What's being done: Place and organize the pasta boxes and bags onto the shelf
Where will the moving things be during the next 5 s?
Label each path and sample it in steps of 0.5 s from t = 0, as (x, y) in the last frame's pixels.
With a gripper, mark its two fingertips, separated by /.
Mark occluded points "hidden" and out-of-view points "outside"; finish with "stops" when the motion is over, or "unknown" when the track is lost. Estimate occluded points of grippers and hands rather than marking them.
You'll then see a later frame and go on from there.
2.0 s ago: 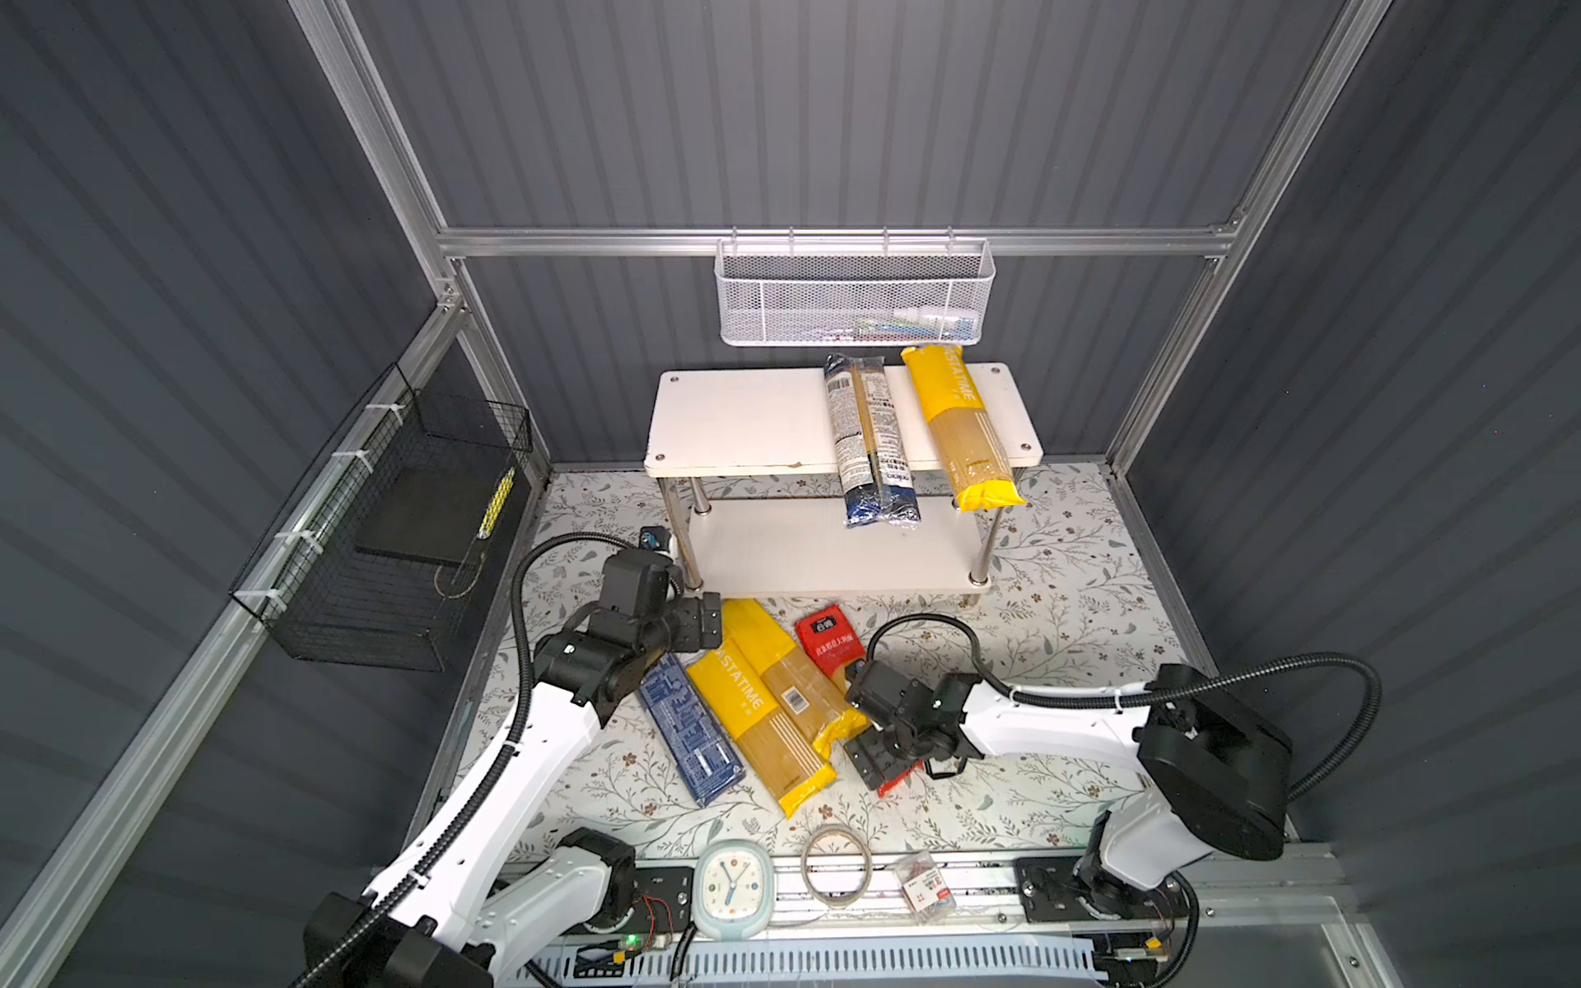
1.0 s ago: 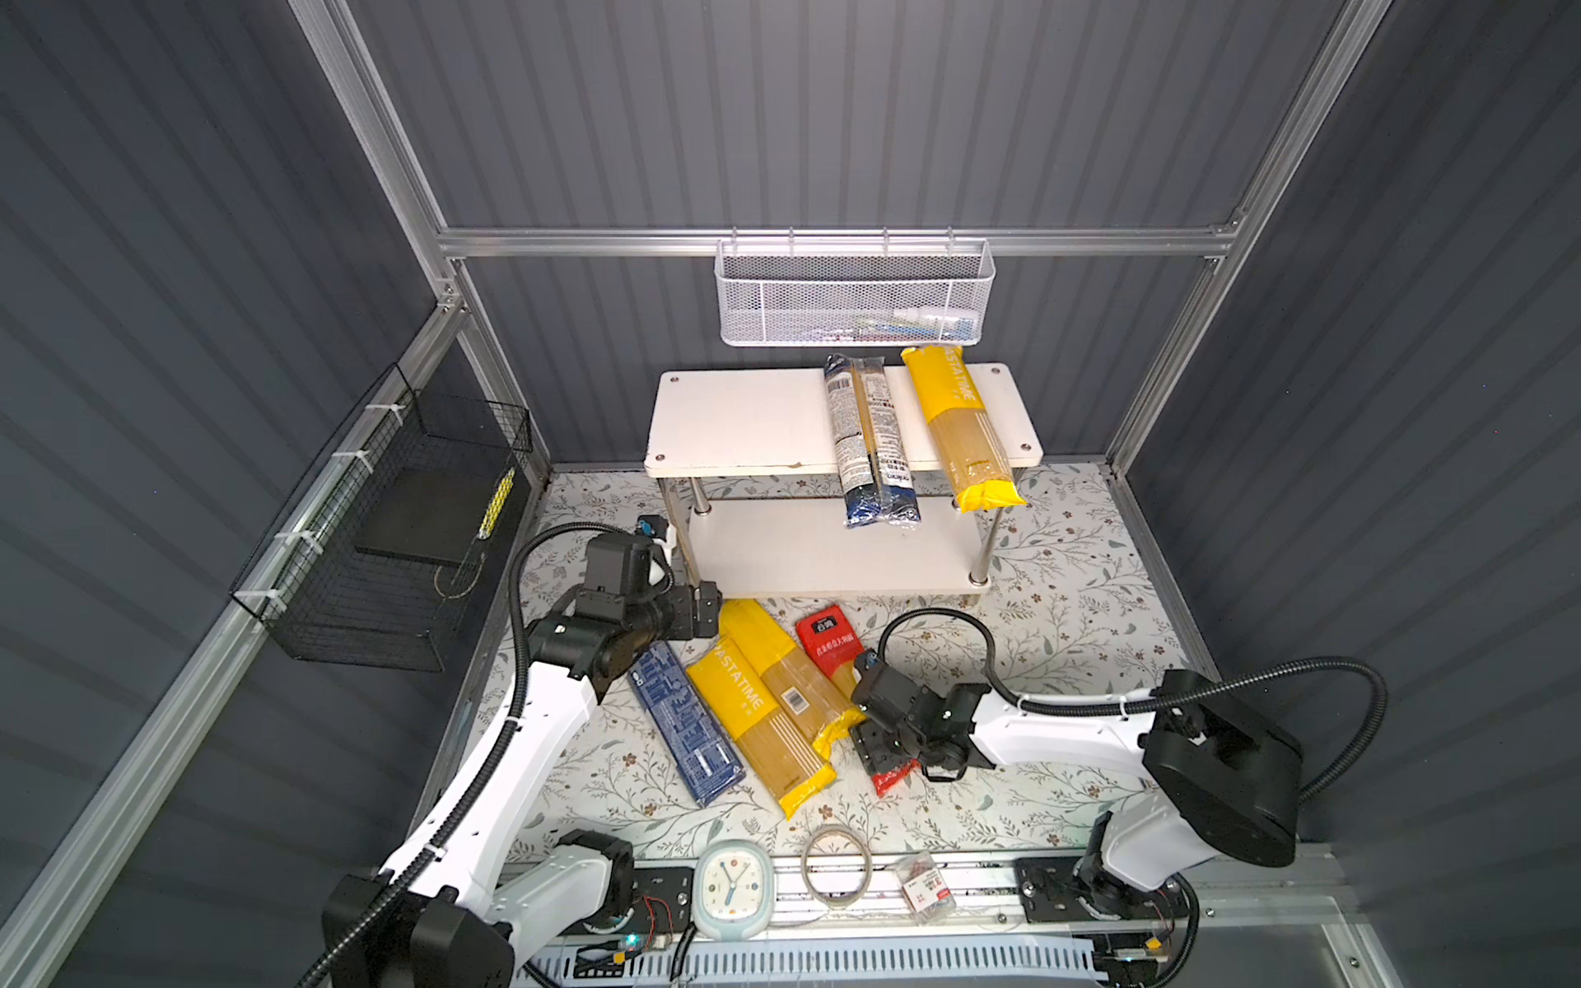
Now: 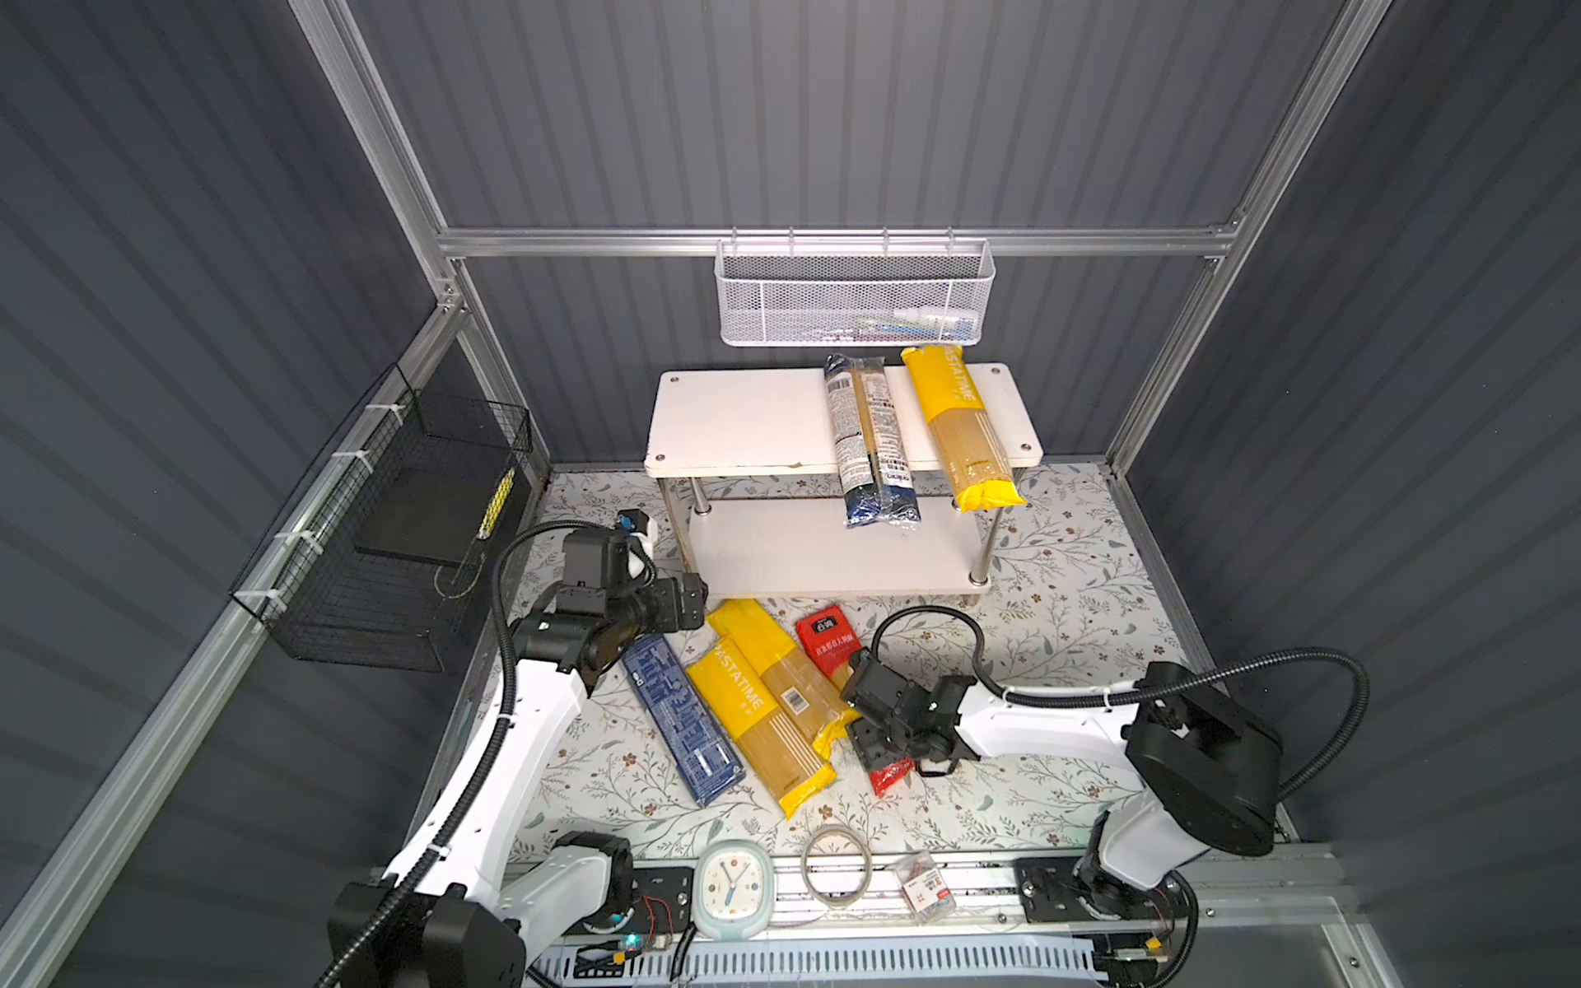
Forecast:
red spaghetti bag: (855, 694) (869, 704) (886, 708) (885, 700) (880, 689) (846, 657) (815, 610) (787, 533) (782, 474) (787, 440) (788, 415)
robot's right gripper: (857, 746)/(895, 726) (870, 751)/(896, 739) (906, 752)/(926, 742) (901, 729)/(917, 720) (907, 713)/(922, 704) (881, 702)/(895, 692) (857, 653)/(871, 641) (806, 578)/(822, 568) (793, 522)/(811, 515) (799, 486)/(817, 482) (790, 465)/(808, 462)

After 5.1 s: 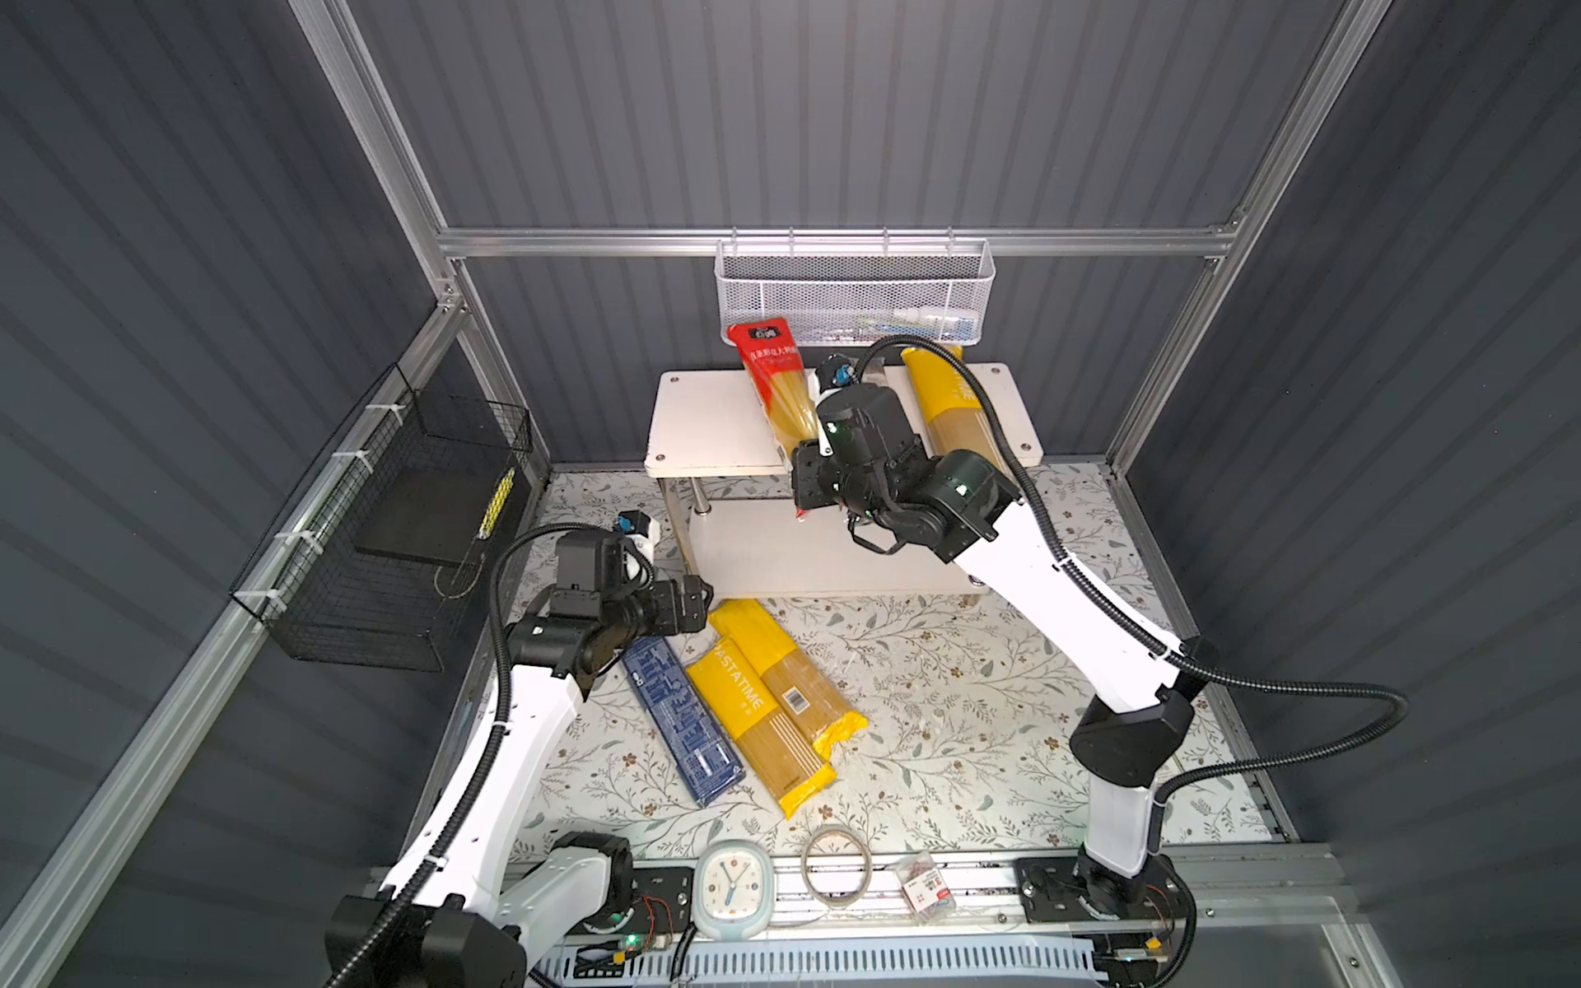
robot's left gripper: (648, 594)/(710, 592) (651, 593)/(712, 591) (652, 592)/(713, 591) (641, 572)/(705, 571) (628, 544)/(696, 543) (640, 575)/(704, 572) (630, 594)/(696, 591) (640, 601)/(703, 598) stops
robot's right gripper: (791, 457)/(809, 455) (778, 444)/(798, 442) (766, 405)/(803, 405) (767, 398)/(809, 391) (818, 528)/(855, 500) (834, 690)/(860, 631) (824, 724)/(863, 682) (816, 741)/(860, 703) (809, 727)/(853, 689) (802, 727)/(845, 689) (796, 730)/(837, 691)

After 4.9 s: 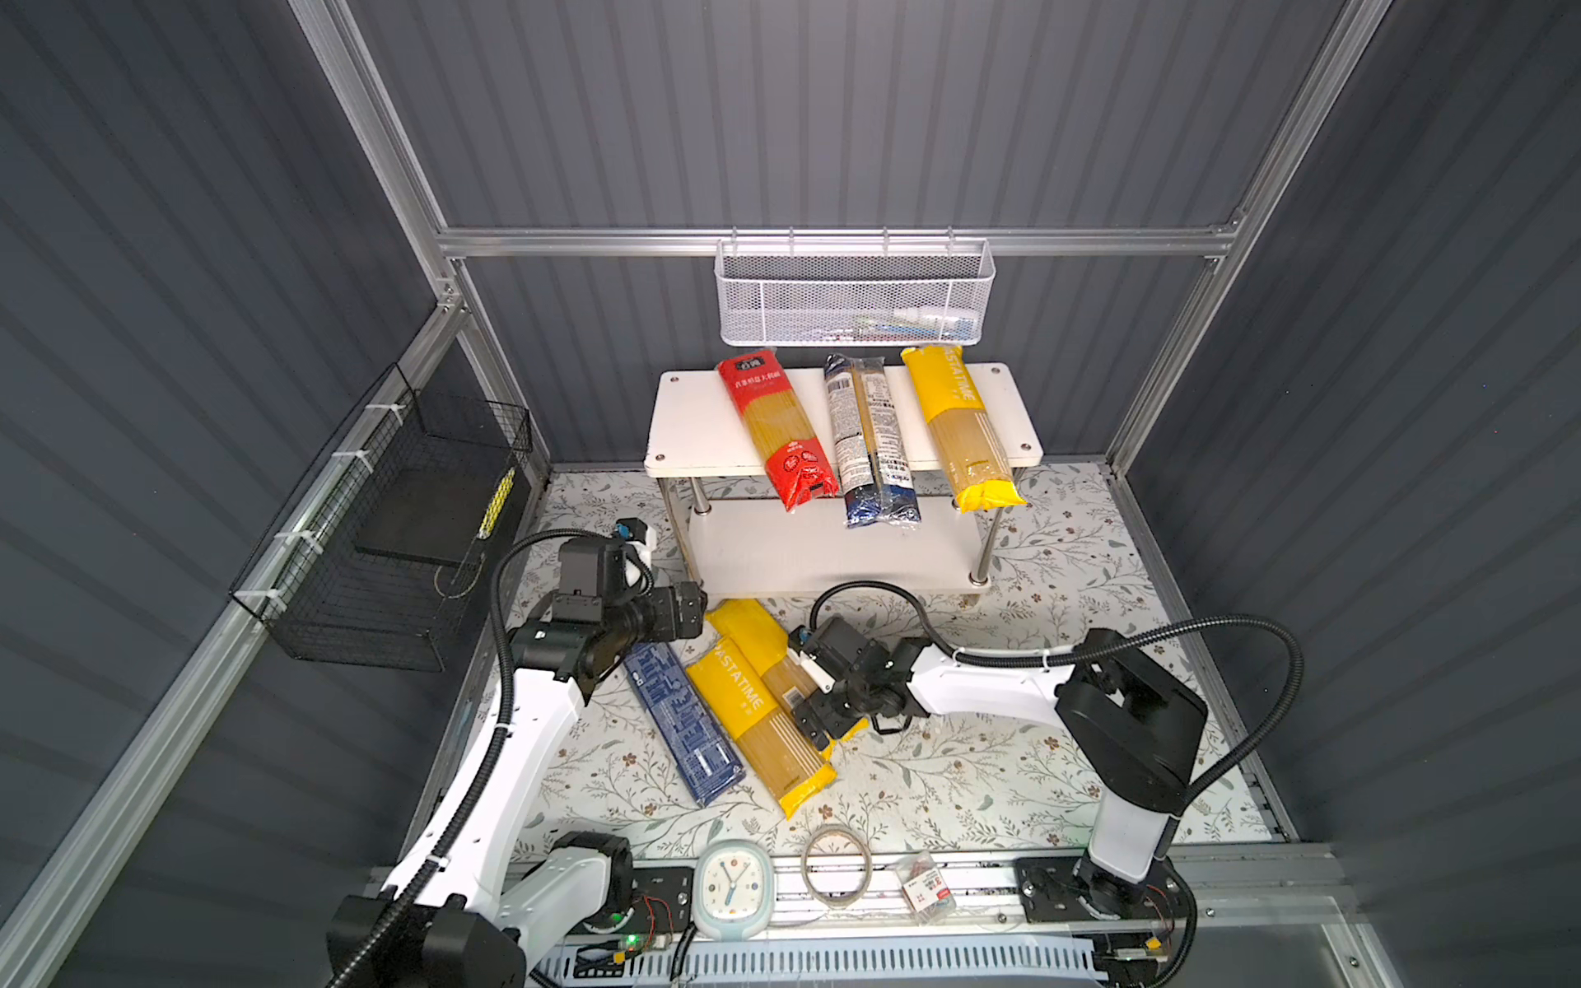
yellow spaghetti bag with barcode: (790, 677) (790, 677) (792, 675) (795, 673) (795, 672) (795, 672) (800, 669) (828, 688) (869, 704) (905, 675) (933, 641)
robot's right gripper: (799, 728)/(841, 690) (794, 729)/(837, 690) (822, 730)/(864, 691) (807, 717)/(842, 678) (805, 714)/(839, 678) (801, 706)/(833, 673) (813, 704)/(830, 687) (846, 724)/(860, 712) (884, 738)/(897, 729) (919, 714)/(931, 708) (940, 676)/(954, 672)

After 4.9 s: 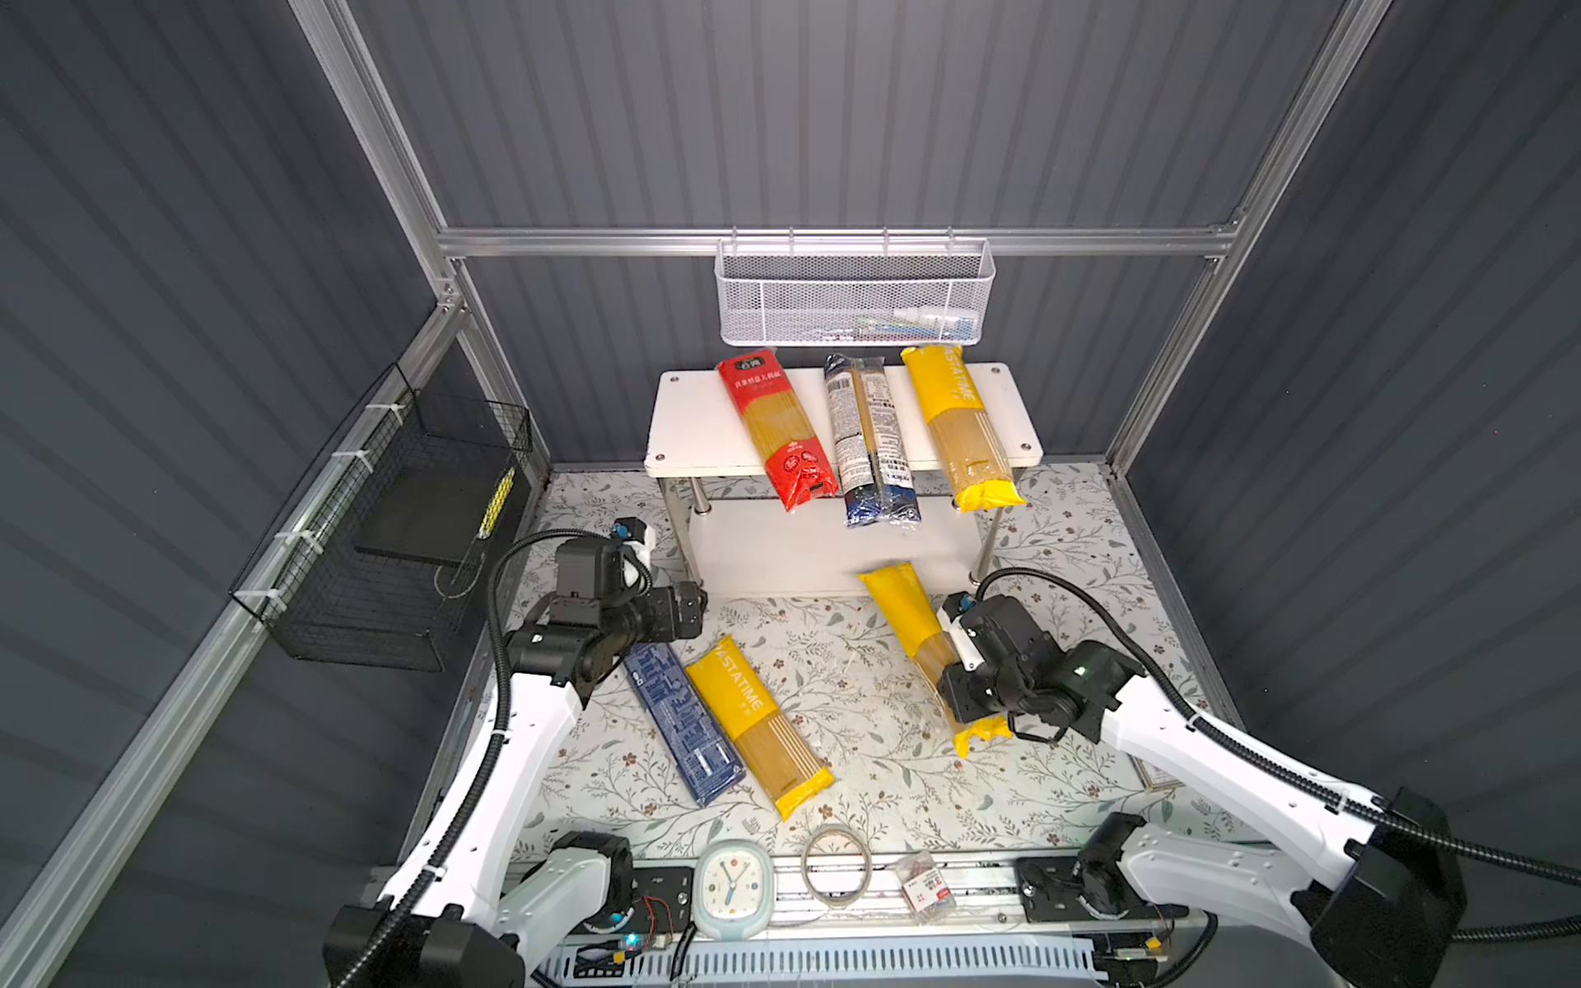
yellow spaghetti bag with barcode: (934, 652) (931, 595) (925, 577) (919, 558) stops
robot's right gripper: (940, 688)/(954, 684) (932, 627)/(946, 626) (917, 601)/(930, 601) (914, 586)/(927, 587) (907, 577)/(929, 577) (903, 565)/(950, 567) (914, 616)/(965, 615) (881, 692)/(936, 677) (808, 758)/(863, 727) (776, 776)/(825, 734) (758, 794)/(804, 748)

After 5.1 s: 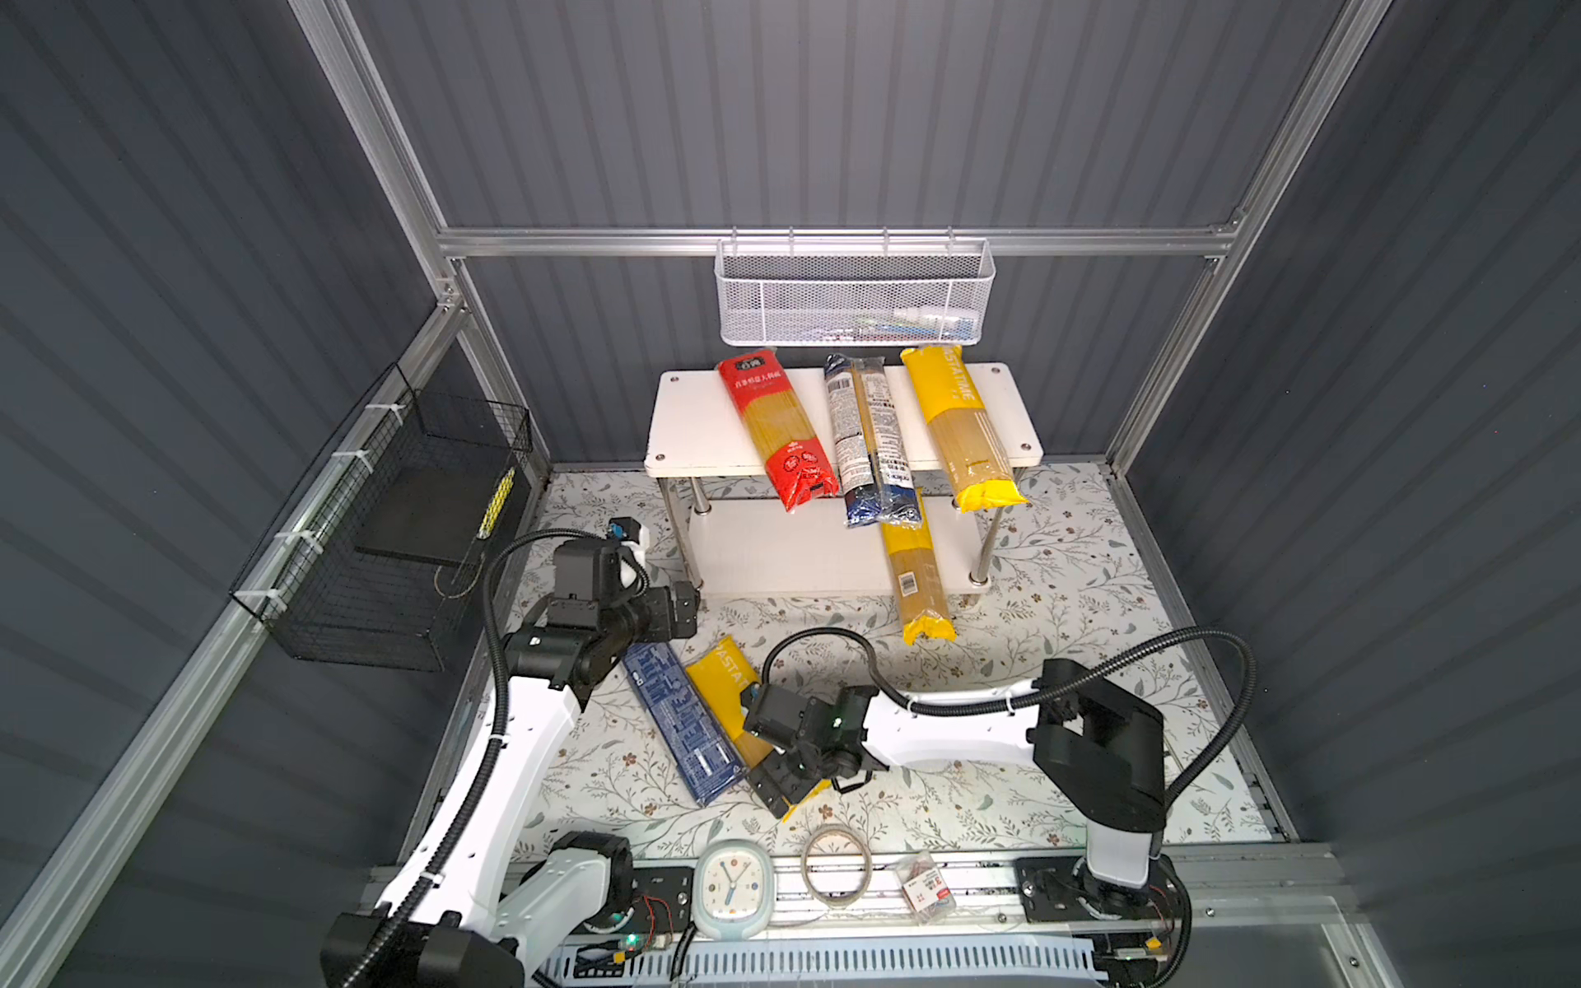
yellow spaghetti bag with lettering: (758, 726) (758, 726) (758, 726) (758, 726) (758, 726) (760, 724) (763, 722) (765, 719) (785, 717) (812, 710) (824, 707)
robot's right gripper: (760, 794)/(806, 748) (762, 788)/(809, 742) (757, 784)/(805, 740) (756, 778)/(802, 734) (757, 779)/(803, 734) (760, 775)/(802, 735) (768, 768)/(802, 737) (774, 759)/(798, 738) (793, 757)/(815, 740) (820, 741)/(841, 728) (832, 724)/(851, 713)

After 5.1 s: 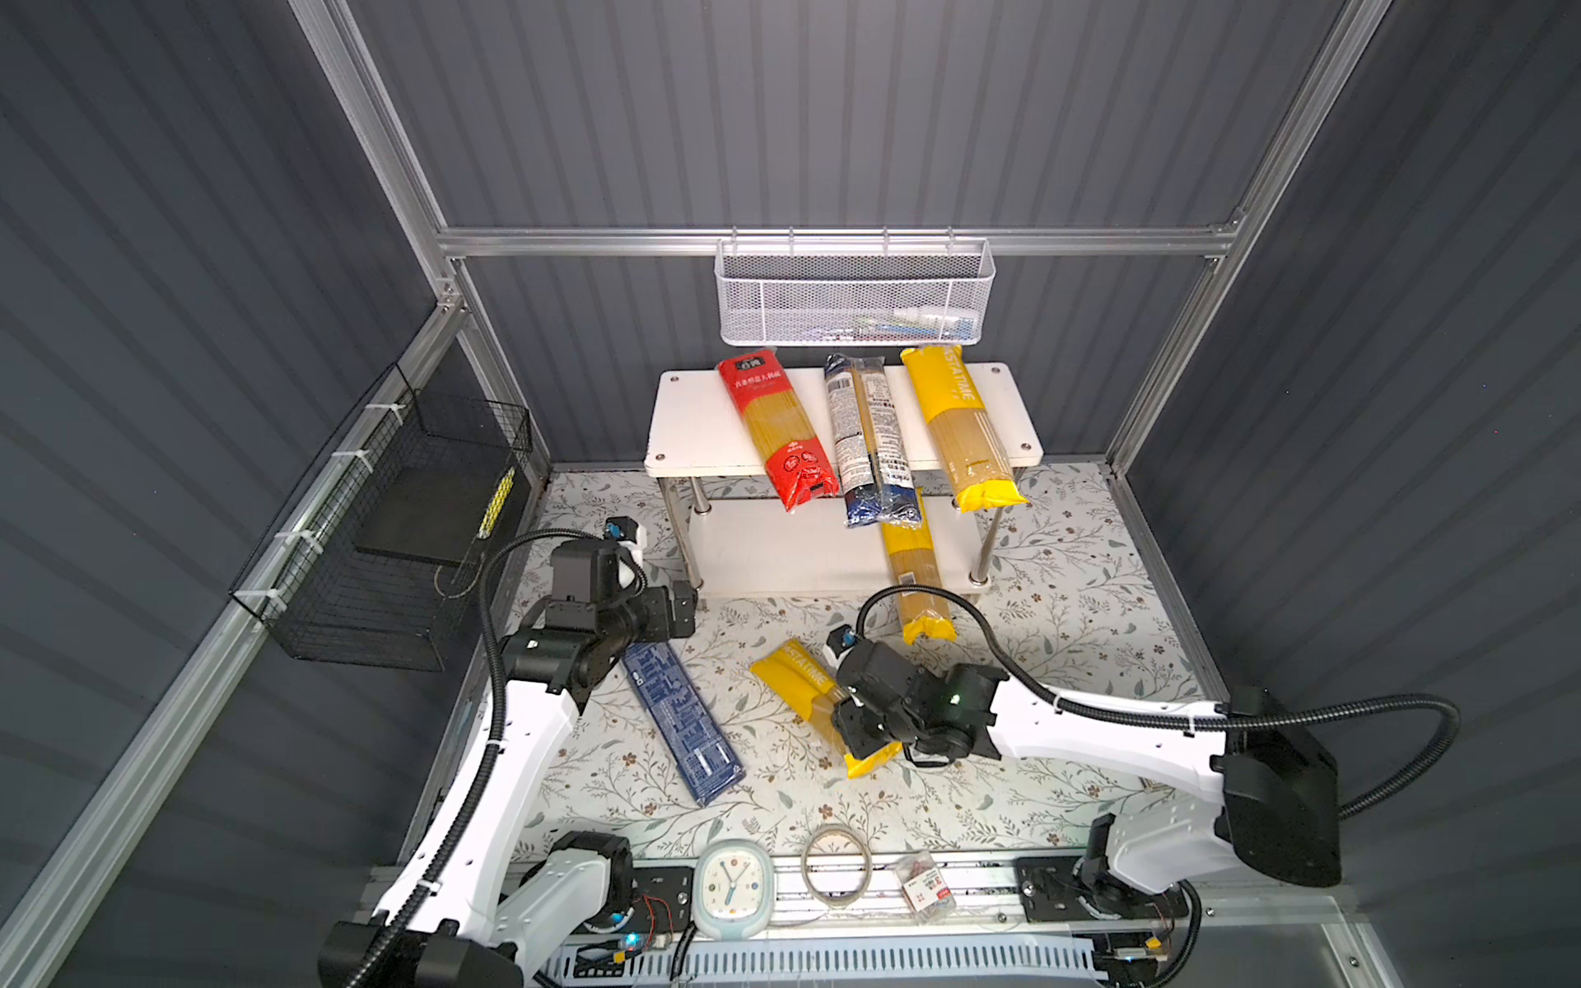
yellow spaghetti bag with lettering: (825, 706) (824, 705) (818, 709) (818, 709) (817, 707) (817, 702) (832, 678) (844, 633) (852, 593) (849, 563) (857, 551)
robot's right gripper: (833, 721)/(852, 710) (839, 732)/(853, 723) (807, 755)/(856, 719) (800, 748)/(849, 712) (807, 740)/(847, 711) (816, 727)/(830, 717) (834, 712)/(849, 703) (847, 656)/(863, 652) (843, 612)/(859, 611) (838, 580)/(853, 580) (845, 570)/(860, 571)

